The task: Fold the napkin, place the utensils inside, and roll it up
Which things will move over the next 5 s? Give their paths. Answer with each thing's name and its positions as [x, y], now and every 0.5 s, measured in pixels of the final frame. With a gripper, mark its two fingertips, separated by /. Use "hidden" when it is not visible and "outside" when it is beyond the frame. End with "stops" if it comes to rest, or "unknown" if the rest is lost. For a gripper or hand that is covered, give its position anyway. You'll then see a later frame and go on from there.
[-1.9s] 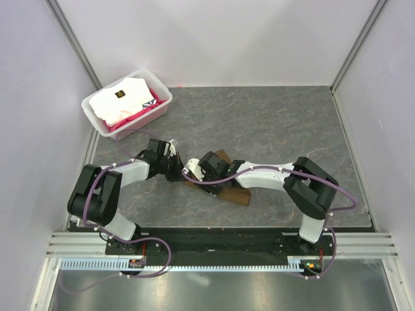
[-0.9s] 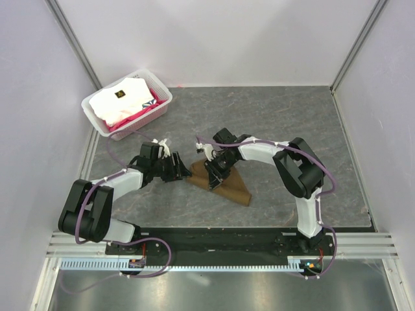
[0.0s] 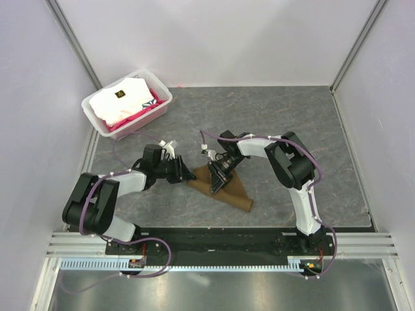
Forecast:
robot's left gripper: [192, 179]/[196, 178] [194, 179]/[194, 179] [195, 179]/[195, 179] [194, 179]/[194, 179] [194, 177]/[195, 177] [182, 171]/[191, 167] [188, 175]/[197, 173] [192, 178]/[196, 177] [193, 184]/[193, 184] stops
robot's right gripper: [212, 194]/[213, 194] [211, 193]/[215, 191] [218, 184]/[225, 174] [214, 194]/[221, 180] [216, 192]/[217, 188] [215, 192]/[216, 190] [215, 197]/[216, 195] [214, 199]/[215, 198] [213, 199]/[215, 198] [214, 181]/[222, 170] [209, 195]/[214, 180]

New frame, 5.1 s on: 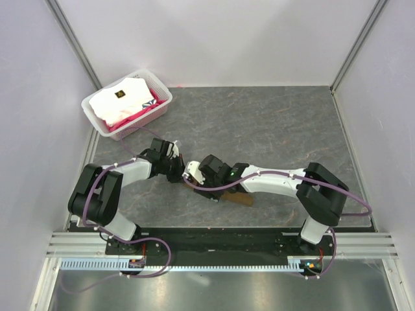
brown napkin: [219, 188] [219, 188] [219, 189] [219, 192] [219, 194] [220, 191] [220, 190] [220, 190] [220, 191] [219, 192] [218, 196]
robot's left gripper: [192, 181]/[192, 181] [190, 179]/[194, 178] [180, 169]/[190, 166] [186, 177]/[194, 175] [190, 181]/[193, 180] [193, 183]/[193, 183] [194, 180]/[194, 180] [194, 179]/[194, 179] [192, 178]/[197, 176] [182, 173]/[192, 170] [186, 180]/[194, 178]
robot's right gripper: [209, 196]/[214, 183] [212, 193]/[214, 189] [212, 192]/[214, 189] [212, 196]/[213, 194] [213, 197]/[214, 196] [213, 192]/[217, 189] [211, 189]/[217, 176] [213, 192]/[218, 180] [213, 189]/[215, 185] [211, 193]/[212, 191] [210, 199]/[211, 198]

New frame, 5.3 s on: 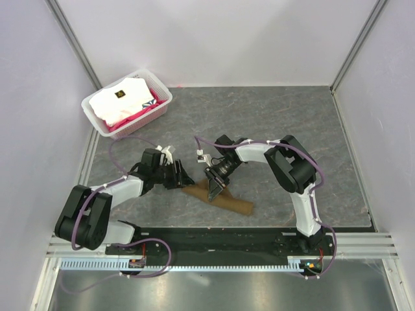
robot's right gripper: [210, 200]/[211, 199] [209, 198]/[212, 195] [207, 197]/[213, 182] [210, 197]/[214, 185] [209, 193]/[210, 189] [209, 197]/[210, 195] [210, 199]/[211, 198] [208, 196]/[214, 191] [210, 197]/[217, 180] [215, 196]/[220, 184] [214, 192]/[216, 189]

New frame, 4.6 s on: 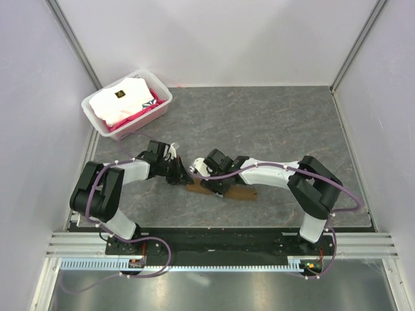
brown napkin: [221, 190] [219, 192] [217, 196] [218, 195] [219, 194] [219, 193] [217, 194] [216, 198] [216, 198] [216, 196] [216, 194]
robot's left gripper: [192, 182]/[193, 182] [184, 180]/[193, 177] [188, 186]/[193, 184] [192, 184]/[192, 184] [193, 183]/[193, 183] [191, 184]/[196, 181] [186, 182]/[194, 179] [191, 185]/[191, 185] [192, 183]/[192, 183] [193, 183]/[193, 183] [189, 182]/[196, 178]
robot's right gripper: [216, 194]/[219, 187] [214, 193]/[215, 191] [212, 199]/[213, 198] [212, 190]/[219, 181] [209, 200]/[216, 183] [213, 196]/[216, 189] [209, 196]/[211, 194] [206, 199]/[210, 196] [211, 194]/[220, 180] [210, 202]/[218, 185] [212, 195]/[215, 189]

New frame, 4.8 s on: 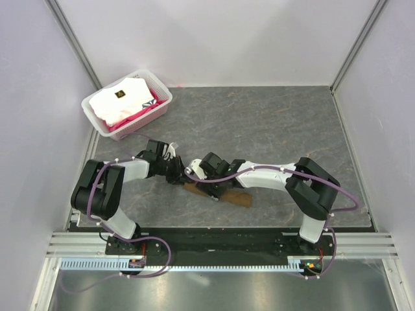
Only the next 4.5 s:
brown napkin: [217, 194] [214, 195] [214, 200] [215, 202] [216, 202] [216, 202] [218, 196] [234, 177] [238, 158] [237, 157]
robot's left gripper: [192, 182]/[194, 181] [182, 176]/[192, 172] [185, 181]/[189, 179] [189, 184]/[189, 184] [190, 183]/[190, 183] [190, 182]/[190, 182] [186, 175]/[195, 170] [162, 149]/[173, 142] [155, 151]/[169, 146] [152, 150]/[167, 148]
robot's right gripper: [211, 198]/[216, 188] [208, 195]/[210, 192] [209, 203]/[210, 201] [207, 201]/[213, 195] [203, 200]/[211, 184] [204, 205]/[212, 188] [207, 197]/[213, 187] [224, 170]/[232, 166] [228, 150]/[245, 144] [225, 127]/[242, 119]

